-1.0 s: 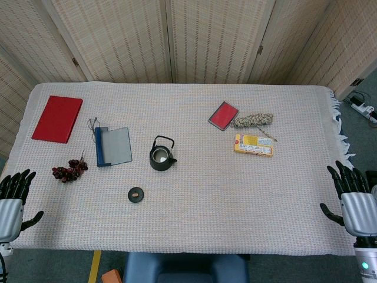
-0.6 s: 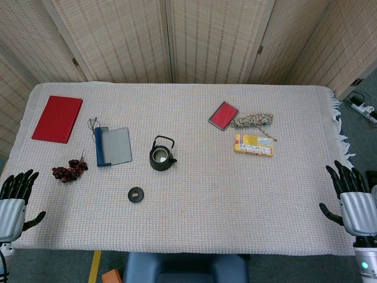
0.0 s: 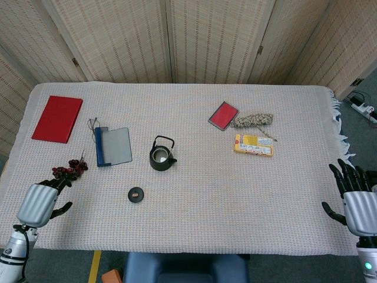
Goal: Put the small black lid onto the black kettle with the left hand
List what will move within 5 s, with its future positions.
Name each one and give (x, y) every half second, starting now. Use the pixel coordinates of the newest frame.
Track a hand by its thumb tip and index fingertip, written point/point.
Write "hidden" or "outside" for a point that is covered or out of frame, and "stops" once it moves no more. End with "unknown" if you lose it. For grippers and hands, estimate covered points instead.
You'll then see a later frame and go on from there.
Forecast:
small black lid: (135, 195) (135, 195) (135, 195) (135, 195) (135, 195) (135, 195) (135, 190) (145, 176) (158, 164) (161, 156) (160, 156)
left robot hand: (72, 203)/(71, 186) (107, 205)/(121, 184) (125, 210)/(140, 189) (127, 206)/(143, 187) (130, 203)/(143, 187) (134, 199)/(140, 193) (134, 194)/(141, 187) (143, 180)/(149, 173) (156, 167)/(163, 160) (158, 159)/(165, 153) (158, 160)/(166, 151)
right robot hand: (323, 202)/(330, 165) (323, 202)/(330, 164) (324, 203)/(332, 165) (326, 203)/(333, 165) (325, 203)/(333, 165) (326, 203)/(335, 165) (327, 203)/(336, 165) (327, 205)/(335, 167) (328, 206)/(337, 168) (330, 208)/(340, 170) (331, 206)/(341, 169)

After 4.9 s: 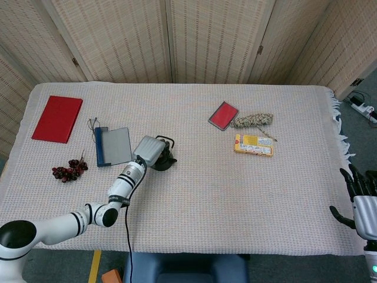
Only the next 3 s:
left robot hand: (158, 159)/(165, 152) (156, 163)/(170, 148) (154, 172)/(169, 153) (151, 177)/(164, 157) (150, 178)/(162, 156) (132, 171)/(142, 147) (91, 169)/(95, 143)

